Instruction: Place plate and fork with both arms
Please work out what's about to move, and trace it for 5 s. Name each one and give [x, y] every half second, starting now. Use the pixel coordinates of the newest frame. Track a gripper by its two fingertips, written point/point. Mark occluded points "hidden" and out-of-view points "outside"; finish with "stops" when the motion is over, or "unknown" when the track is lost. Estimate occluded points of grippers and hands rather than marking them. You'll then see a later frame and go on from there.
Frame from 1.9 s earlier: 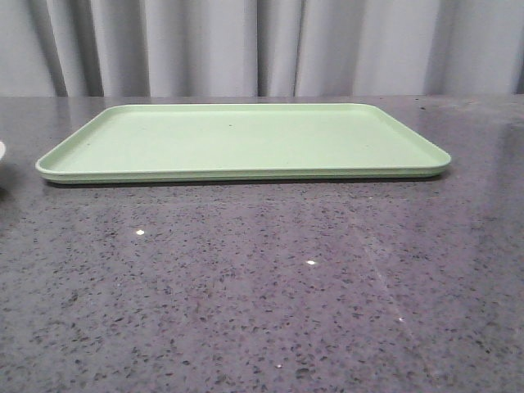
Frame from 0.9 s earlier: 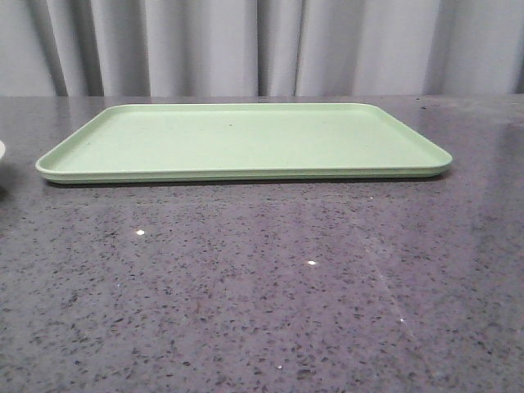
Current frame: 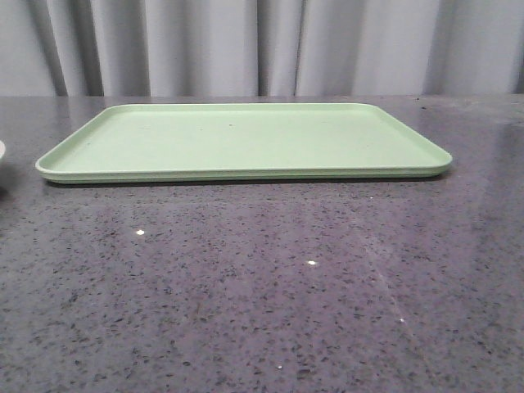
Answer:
pale pink plate: [2, 151] [2, 151] [2, 151] [2, 151] [2, 151] [2, 151] [2, 151] [2, 151] [14, 130] [34, 96] [54, 62]

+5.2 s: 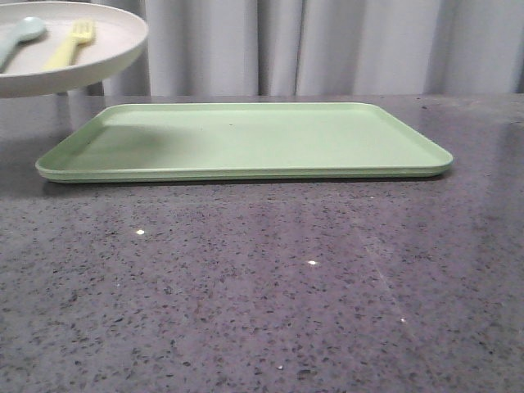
pale pink plate: [62, 48] [131, 77] [200, 106] [255, 129] stops
yellow fork: [70, 46] [145, 75] [220, 104] [280, 127] stops
light blue spoon: [18, 38] [96, 69] [174, 100] [237, 125] stops
robot's left gripper: outside [150, 107]/[152, 106] [205, 134]/[207, 133] [203, 148]/[213, 141] [175, 108]/[193, 97] [36, 11]/outside outside stops
robot's right gripper: outside outside outside outside outside outside outside outside [260, 26]/[310, 30] [250, 125]/[296, 123] [253, 151]/[296, 148]

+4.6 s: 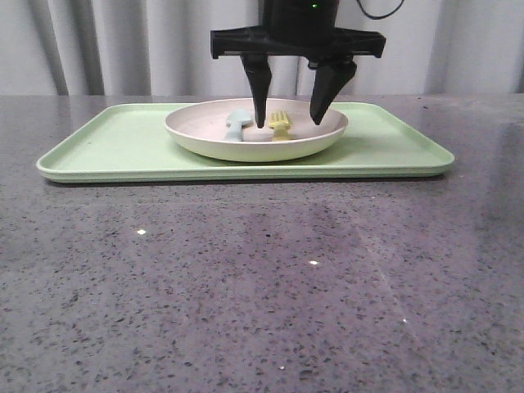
yellow fork: [280, 127] [282, 128] [284, 130] [299, 102] [349, 69] [377, 87] [380, 113] [386, 131] stops
robot's right gripper: [250, 131]/[297, 129] [255, 151]/[292, 148] [264, 150]/[282, 149] [270, 114]/[288, 113] [337, 74]/[356, 73] [365, 78]/[383, 77] [354, 116]/[372, 115] [350, 117]/[375, 115] [359, 69]/[387, 68] [453, 13]/[489, 16] outside

